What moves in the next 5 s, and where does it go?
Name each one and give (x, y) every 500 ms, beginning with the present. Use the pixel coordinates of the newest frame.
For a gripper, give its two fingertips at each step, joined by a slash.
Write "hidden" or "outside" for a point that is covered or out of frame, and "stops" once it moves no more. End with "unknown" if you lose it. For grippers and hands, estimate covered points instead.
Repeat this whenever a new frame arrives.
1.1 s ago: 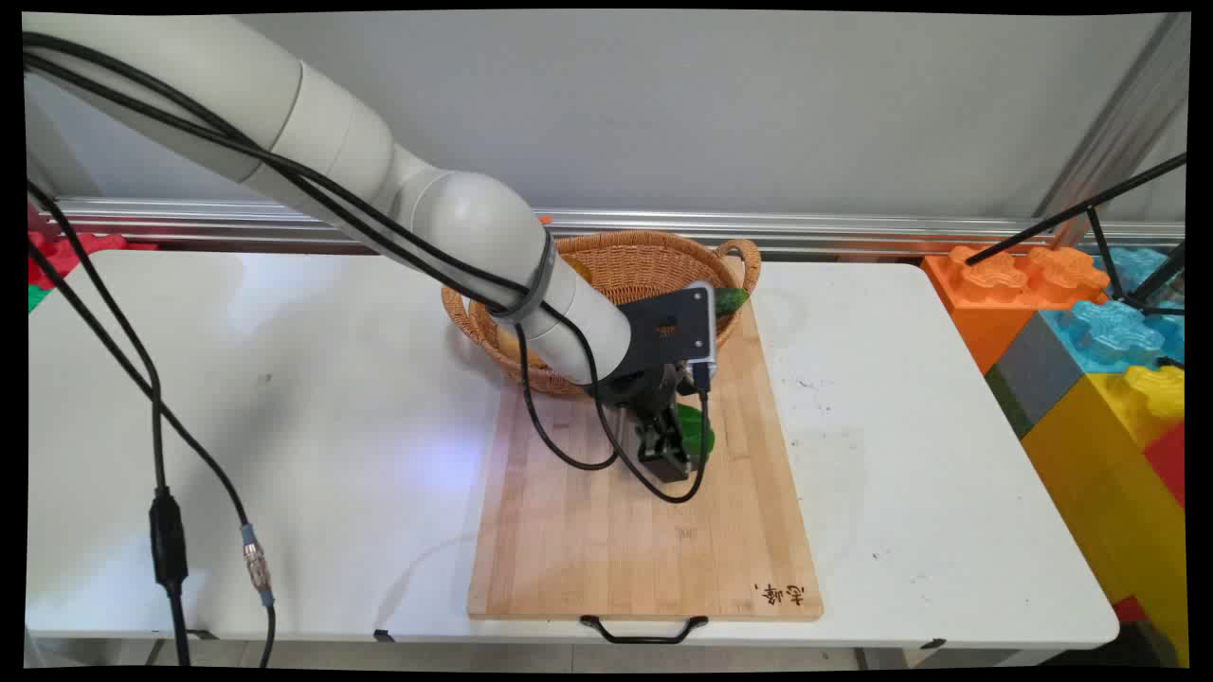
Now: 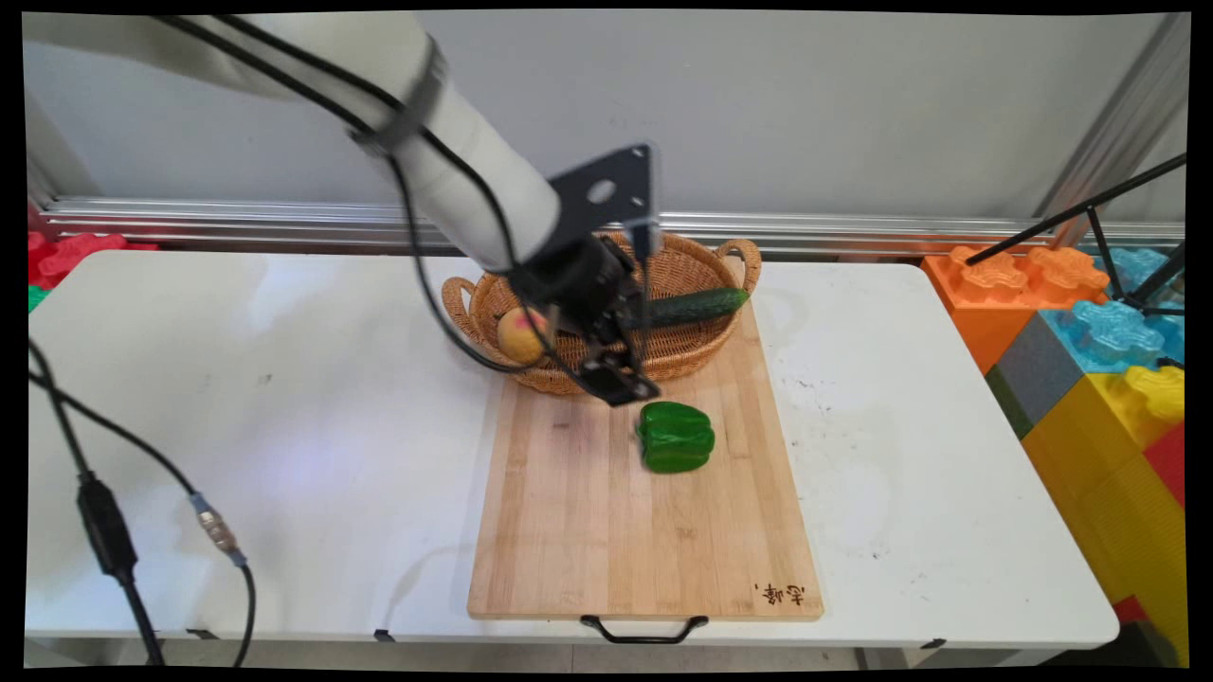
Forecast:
brown kiwi fruit: hidden (559, 280) (559, 280) (559, 280) (559, 280) (559, 280) (559, 280) (561, 280) (566, 276) (578, 268) (595, 263)
black robot gripper: (644, 396)/(631, 314) (549, 361)/(556, 280) (508, 298)/(505, 223) (513, 288)/(510, 221) (526, 285)/(523, 227) (539, 282)/(536, 233) (556, 298)/(551, 249) (568, 303)/(563, 260) (576, 297)/(572, 259) (586, 291)/(583, 251) (599, 288)/(599, 244)

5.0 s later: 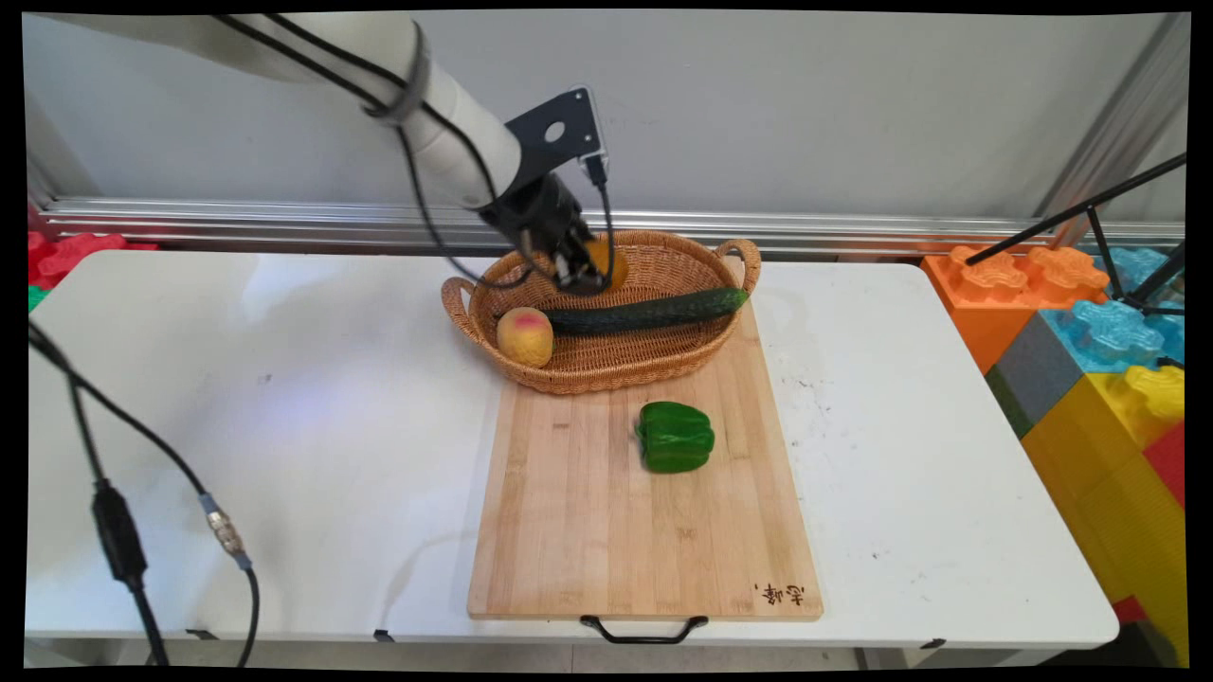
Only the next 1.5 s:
brown kiwi fruit: (595, 263) (549, 355) (549, 399) (561, 431)
black robot gripper: (599, 288)/(599, 244) (542, 379)/(550, 331) (535, 426)/(550, 375) (540, 460)/(563, 408)

